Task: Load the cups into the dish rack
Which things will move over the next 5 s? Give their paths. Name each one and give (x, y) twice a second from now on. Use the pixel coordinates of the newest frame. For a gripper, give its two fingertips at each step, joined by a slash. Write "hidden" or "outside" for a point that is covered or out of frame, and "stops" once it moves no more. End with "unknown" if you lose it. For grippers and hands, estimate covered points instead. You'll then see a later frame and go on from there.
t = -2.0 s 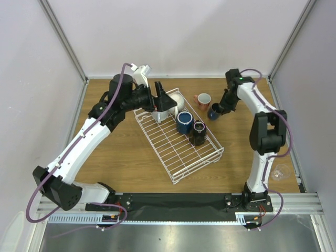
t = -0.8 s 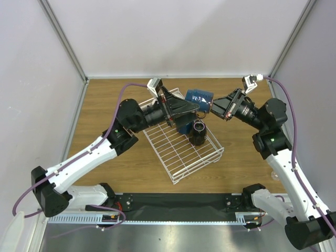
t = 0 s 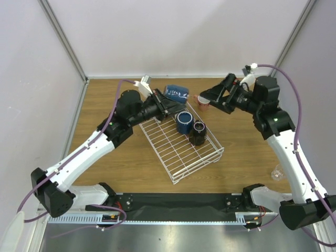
small dark blue mug: (176, 94) (157, 108) (152, 122) (151, 124) (150, 122) (148, 121) (147, 119) stops
pink mug: (203, 101) (203, 101) (203, 101) (203, 101) (203, 101) (203, 101) (203, 101) (203, 101) (203, 101) (204, 99) (207, 90)
robot's left gripper: (185, 108)/(186, 107) (157, 120)/(159, 119) (153, 126)/(155, 126) (152, 128)/(154, 127) (151, 127)/(153, 127) (147, 128)/(158, 123) (149, 125)/(162, 119) (157, 111)/(172, 107) (144, 106)/(158, 105) (144, 108)/(159, 107) (154, 110)/(165, 104)
robot's right gripper: (202, 94)/(210, 102) (215, 96)/(226, 107) (213, 93)/(224, 103) (206, 96)/(218, 105) (205, 96)/(217, 106) (205, 96)/(217, 106) (205, 93)/(217, 102) (206, 87)/(217, 94) (205, 96)/(214, 101) (207, 104)/(210, 106) (215, 99)/(216, 99)

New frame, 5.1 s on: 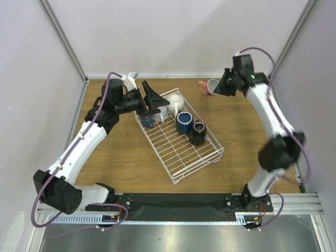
pink mug: (208, 88) (209, 101) (206, 113) (207, 117) (207, 119) (208, 124) (211, 123) (210, 120) (196, 114) (176, 122) (165, 132)
robot's left gripper: (161, 110)/(169, 103) (187, 115)/(183, 100) (198, 131)/(193, 112) (210, 127)/(209, 119) (211, 127)/(210, 124) (209, 137)/(208, 125) (211, 133)/(210, 126) (213, 129)/(212, 127) (201, 123)/(202, 121) (172, 131)/(174, 131) (161, 138)/(163, 139)
robot's right gripper: (216, 91)/(217, 92) (214, 99)/(215, 99) (212, 110)/(213, 110) (211, 112)/(212, 111) (214, 112)/(215, 111) (214, 119)/(215, 118) (216, 116)/(217, 114) (215, 112)/(216, 111) (214, 122)/(230, 112) (231, 127)/(250, 128) (238, 129)/(257, 132)

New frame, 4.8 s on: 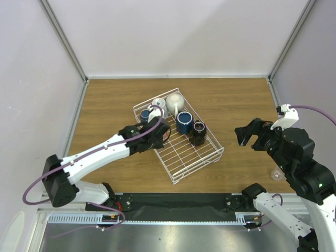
pink mug: (164, 134) (166, 130) (168, 128) (169, 127) (170, 125) stops
robot's left gripper: (158, 141)/(160, 141) (162, 138)/(164, 139) (164, 136)/(165, 136) (167, 135)/(169, 135) (159, 136)/(174, 138) (157, 132)/(175, 131) (160, 136)/(175, 134) (158, 142)/(173, 140) (156, 141)/(170, 140) (159, 141)/(175, 139) (162, 141)/(178, 139)
robot's right gripper: (236, 128)/(256, 130) (238, 127)/(257, 132) (235, 126)/(255, 130) (235, 124)/(254, 129) (230, 130)/(249, 135) (226, 138)/(245, 147) (271, 139)/(280, 157) (296, 155)/(295, 168) (290, 163)/(290, 173) (286, 163)/(286, 170) (280, 169)/(280, 171)

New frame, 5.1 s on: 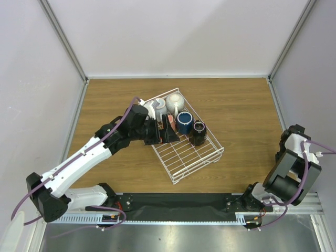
clear glass cup: hidden (268, 149) (242, 101) (210, 85) (188, 99) (179, 102) (178, 103) (173, 109) (176, 117) (172, 123) hidden
robot's left gripper: (163, 141)/(179, 139) (164, 140)/(180, 138) (169, 137)/(183, 134) (181, 121)/(186, 120) (172, 109)/(174, 107) (170, 103)/(174, 104) (169, 102)/(173, 102) (166, 106)/(168, 105) (169, 112)/(171, 111) (163, 116)/(172, 117) (175, 128)/(183, 132)
robot's right gripper: (279, 170)/(280, 171) (274, 148)/(274, 149) (243, 86)/(244, 87) (209, 84)/(208, 84) (190, 100)/(190, 100) (181, 100)/(181, 99) (177, 101)/(177, 101) (171, 108)/(171, 108) (173, 116)/(176, 115) (204, 125)/(214, 129) (221, 120)/(235, 127)

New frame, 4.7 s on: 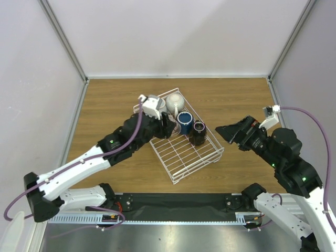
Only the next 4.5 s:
clear glass cup: (173, 128) hidden hidden hidden hidden hidden hidden (208, 148) stops
robot's left gripper: (166, 120)/(175, 123) (182, 137)/(190, 143) (194, 147)/(200, 154) (200, 144)/(206, 151) (206, 143)/(211, 150) (208, 142)/(214, 149) (208, 142)/(214, 149) (205, 141)/(213, 150) (204, 140)/(212, 149) (189, 140)/(199, 151)
robot's right gripper: (216, 127)/(227, 133) (221, 119)/(235, 126) (225, 120)/(239, 127) (226, 122)/(241, 129) (225, 123)/(240, 130) (226, 123)/(241, 130) (226, 124)/(241, 130) (226, 125)/(241, 132) (227, 127)/(241, 134) (221, 134)/(236, 141)

